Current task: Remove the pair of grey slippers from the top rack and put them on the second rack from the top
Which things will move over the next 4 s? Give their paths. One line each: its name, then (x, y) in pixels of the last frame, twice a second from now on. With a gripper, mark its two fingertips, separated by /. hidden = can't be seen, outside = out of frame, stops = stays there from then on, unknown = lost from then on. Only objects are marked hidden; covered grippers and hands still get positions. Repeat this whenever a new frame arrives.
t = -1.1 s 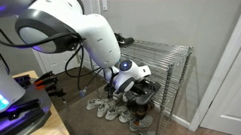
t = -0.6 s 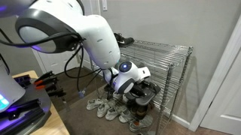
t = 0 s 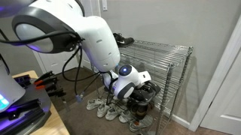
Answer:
gripper: (150, 92)/(139, 88) (150, 92)/(139, 88) (155, 93)/(144, 90) (161, 94)/(149, 91) (163, 95)/(150, 93) (151, 96)/(141, 92) (129, 90)/(125, 85) (122, 76)/(119, 71) (121, 73)/(118, 69)

